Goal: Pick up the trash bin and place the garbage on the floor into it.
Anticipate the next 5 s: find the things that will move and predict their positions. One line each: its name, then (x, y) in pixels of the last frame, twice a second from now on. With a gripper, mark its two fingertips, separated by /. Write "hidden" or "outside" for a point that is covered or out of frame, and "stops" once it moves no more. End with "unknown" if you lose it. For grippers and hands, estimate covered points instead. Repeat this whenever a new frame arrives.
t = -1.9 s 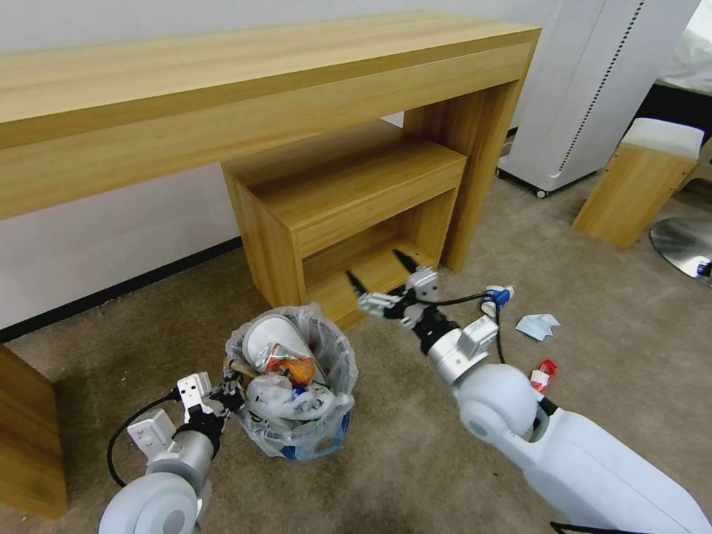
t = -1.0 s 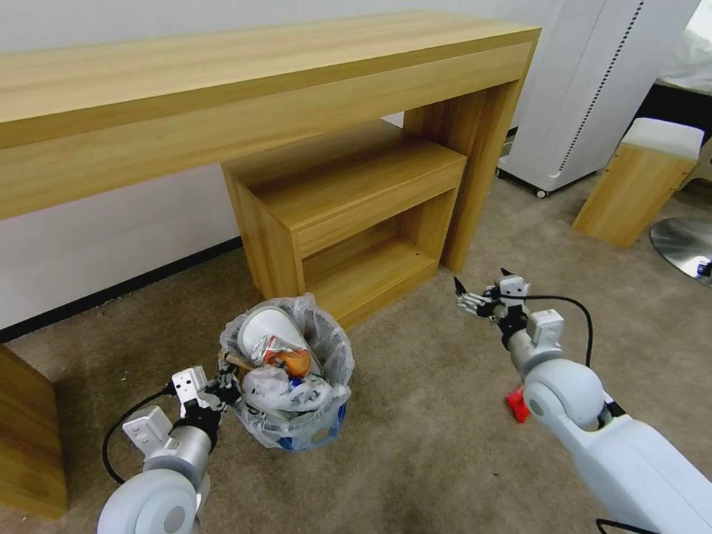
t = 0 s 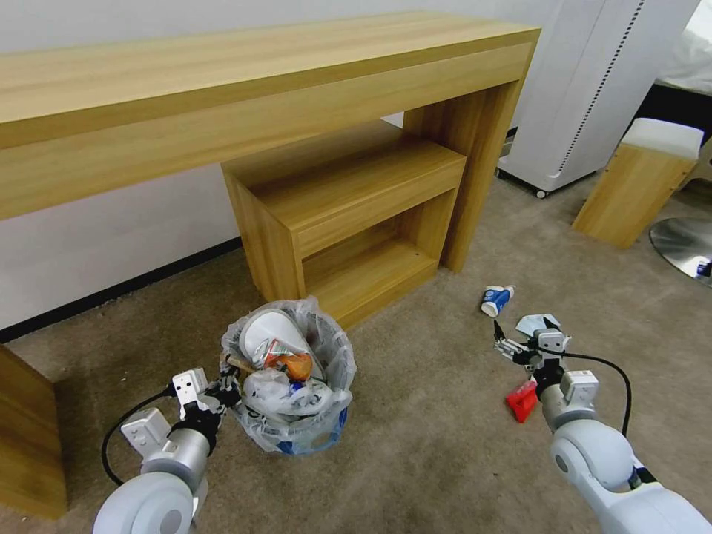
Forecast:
trash bin with plastic liner: (288, 376) (288, 376) (288, 377) (287, 377) (284, 374) (280, 372) (283, 373) (287, 377) (290, 380) (291, 385) (300, 395)
red plastic wrapper: (531, 392) (501, 379) (472, 366) (448, 357) (448, 357) (448, 357) (449, 362) (452, 377) (456, 388) (458, 403) (462, 413)

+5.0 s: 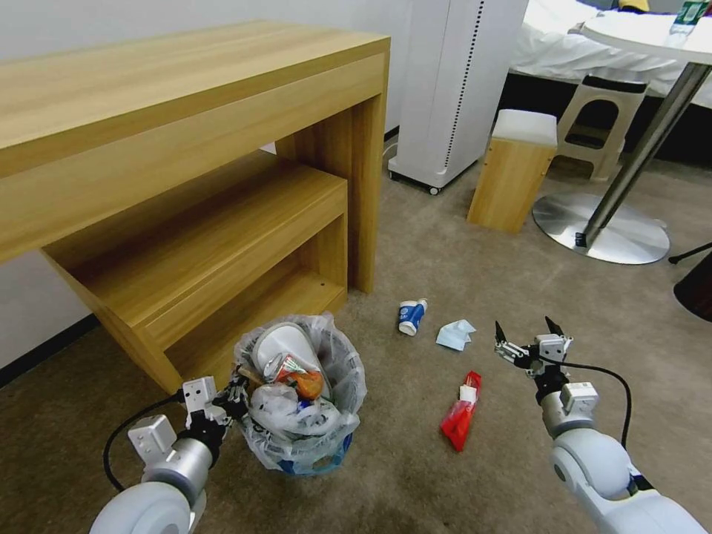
robot's right gripper: (546, 319)/(497, 323) (542, 318)/(493, 322) (537, 324)/(489, 327) (519, 365)/(475, 365) (509, 404)/(464, 403) (501, 438)/(457, 437) (491, 437)/(448, 438) (499, 440)/(457, 438) (502, 426)/(463, 423) (495, 421)/(460, 417) (483, 418)/(450, 413)

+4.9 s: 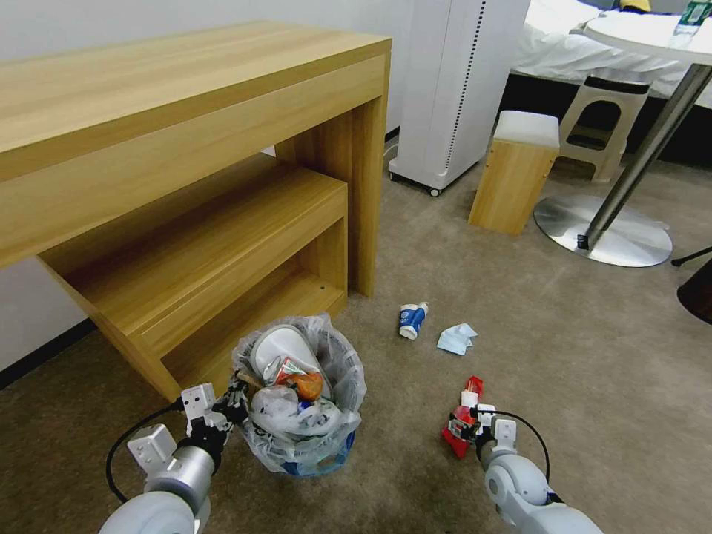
trash bin with plastic liner: (299, 396) (301, 395) (301, 394) (301, 394) (297, 397) (298, 402) (302, 411) (304, 413) (307, 413) (311, 409) (313, 406)
red plastic wrapper: (464, 418) (464, 418) (466, 419) (471, 419) (479, 398) (468, 331) (453, 289) (406, 274) (370, 276) (350, 297) (341, 317)
robot's left gripper: (248, 380)/(248, 380) (248, 378)/(249, 378) (249, 378)/(250, 378) (249, 377)/(250, 377) (247, 381)/(248, 381) (247, 386)/(248, 385) (251, 394)/(252, 394) (254, 395)/(255, 395) (256, 396)/(257, 395) (259, 391)/(260, 391) (262, 388)/(263, 388)
robot's right gripper: (485, 419)/(451, 415) (485, 421)/(453, 416) (480, 425)/(455, 421) (475, 424)/(469, 424) (481, 405)/(480, 405) (469, 341)/(468, 341) (455, 300)/(453, 300) (411, 279)/(409, 280) (368, 292)/(367, 293) (356, 316)/(355, 317) (341, 336)/(340, 337)

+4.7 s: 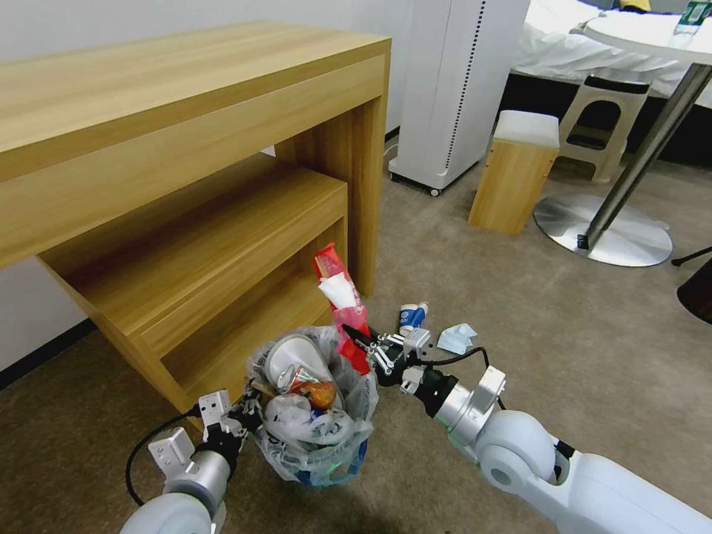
red plastic wrapper: (344, 309) (339, 322) (333, 335) (330, 346) (331, 348) (334, 351) (332, 358) (329, 366) (325, 364) stops
robot's right gripper: (349, 325)/(348, 327) (343, 344)/(342, 345) (334, 350)/(332, 351) (337, 360)/(336, 361) (344, 357)/(330, 374) (354, 347)/(324, 384) (359, 321)/(324, 353) (422, 274)/(382, 284) (501, 298)/(456, 299) (533, 321)/(486, 319) (534, 324)/(487, 321)

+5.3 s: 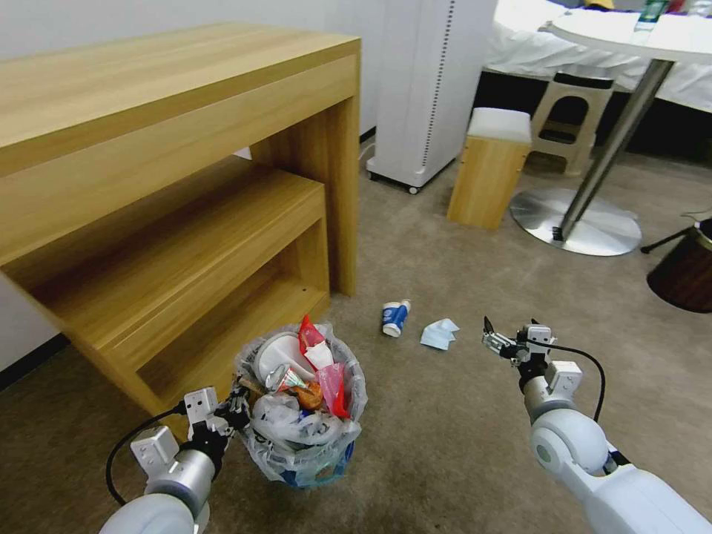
trash bin with plastic liner: (301, 407) (300, 407) (302, 409) (303, 409) (303, 410) (301, 411) (279, 411) (270, 404) stops
red plastic wrapper: (323, 367) (323, 367) (324, 369) (325, 370) (325, 370) (325, 370) (303, 370) (293, 364) stops
robot's left gripper: (249, 387)/(250, 386) (249, 387)/(250, 387) (250, 389)/(251, 389) (250, 390)/(251, 390) (250, 390)/(251, 390) (247, 393)/(248, 392) (227, 396)/(228, 396) (218, 395)/(219, 395) stops
robot's right gripper: (533, 321)/(486, 318) (528, 317)/(481, 316) (528, 315)/(481, 314) (529, 315)/(483, 314) (536, 316)/(488, 315) (535, 317)/(488, 317) (528, 316)/(481, 317) (524, 314)/(478, 314) (522, 310)/(475, 311) stops

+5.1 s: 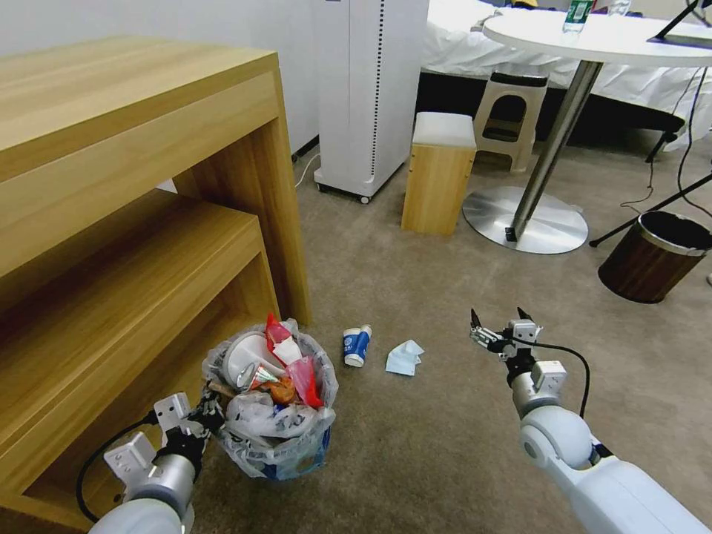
robot's right gripper: (518, 310)/(473, 311) (514, 314)/(469, 315) (517, 319)/(474, 319) (512, 309)/(469, 311) (513, 306)/(469, 309) (512, 304)/(469, 307) (512, 305)/(468, 308) (507, 334)/(465, 335) (508, 359)/(470, 357) (489, 356)/(455, 356) (480, 368)/(447, 368)

